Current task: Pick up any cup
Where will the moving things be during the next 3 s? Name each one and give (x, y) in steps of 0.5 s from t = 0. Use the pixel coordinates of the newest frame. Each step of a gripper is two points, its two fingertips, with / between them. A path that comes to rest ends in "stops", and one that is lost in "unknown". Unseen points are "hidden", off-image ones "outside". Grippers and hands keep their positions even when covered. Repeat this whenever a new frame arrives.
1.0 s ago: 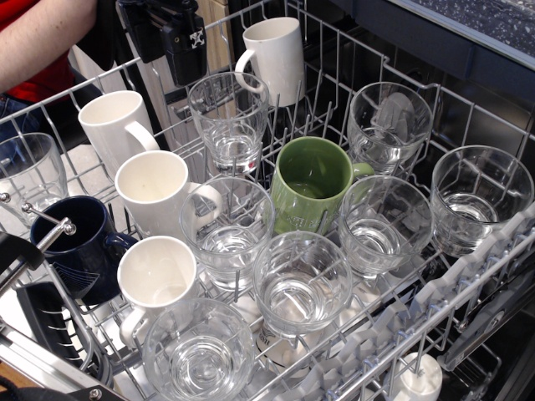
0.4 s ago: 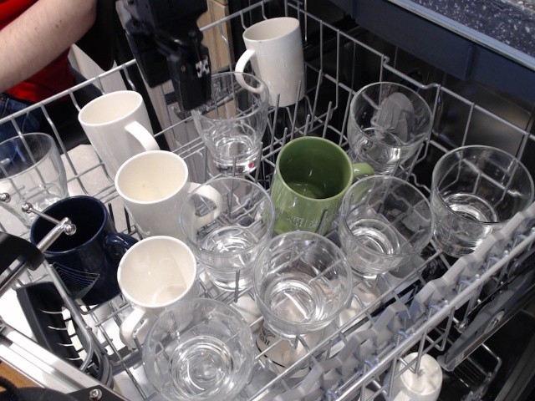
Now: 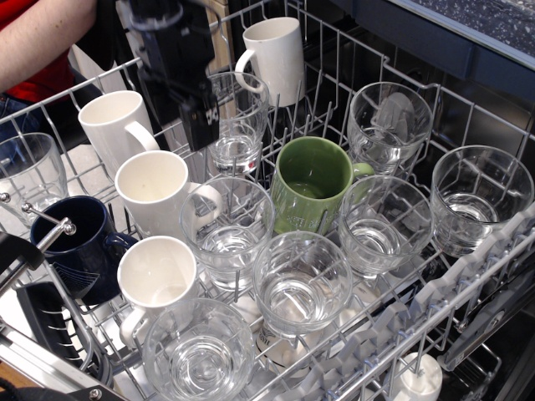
clear drinking glass: (228, 233) (228, 233) (228, 233) (230, 231) (237, 221) (233, 208) (237, 145)
black robot gripper: (165, 122)/(203, 147) (175, 167)/(211, 194) (187, 199)/(223, 226) (203, 191)/(232, 217) (202, 195)/(211, 206) (198, 177)/(207, 187) (201, 115)/(211, 124)

